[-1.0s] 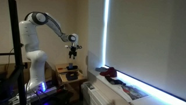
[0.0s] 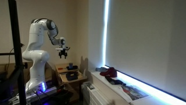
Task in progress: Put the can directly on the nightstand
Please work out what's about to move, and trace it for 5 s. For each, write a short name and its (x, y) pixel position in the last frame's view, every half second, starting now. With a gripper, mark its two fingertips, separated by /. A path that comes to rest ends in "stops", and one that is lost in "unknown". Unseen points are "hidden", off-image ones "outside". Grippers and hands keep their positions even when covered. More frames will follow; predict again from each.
blue can: (71, 65) (71, 65) (71, 65) (71, 65) (71, 65) (71, 65) (71, 65) (71, 65) (71, 65) (69, 63) (66, 62)
gripper: (65, 59)/(61, 58) (66, 60)/(61, 60) (68, 65)/(65, 64) (68, 63)/(65, 63) (69, 64)/(66, 63) (71, 65)/(68, 64) (72, 65)/(70, 64) (73, 65)/(71, 65) (73, 65)/(71, 64) (71, 61)/(69, 61) (68, 61)/(65, 61)

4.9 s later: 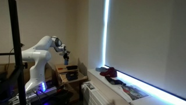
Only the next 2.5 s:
blue can: (66, 62) (63, 64) (61, 66) stops
gripper: (68, 61)/(66, 61) (65, 62)/(63, 62) (64, 66)/(61, 65) (63, 66)/(60, 66) (63, 66)/(60, 66) (65, 61)/(62, 60)

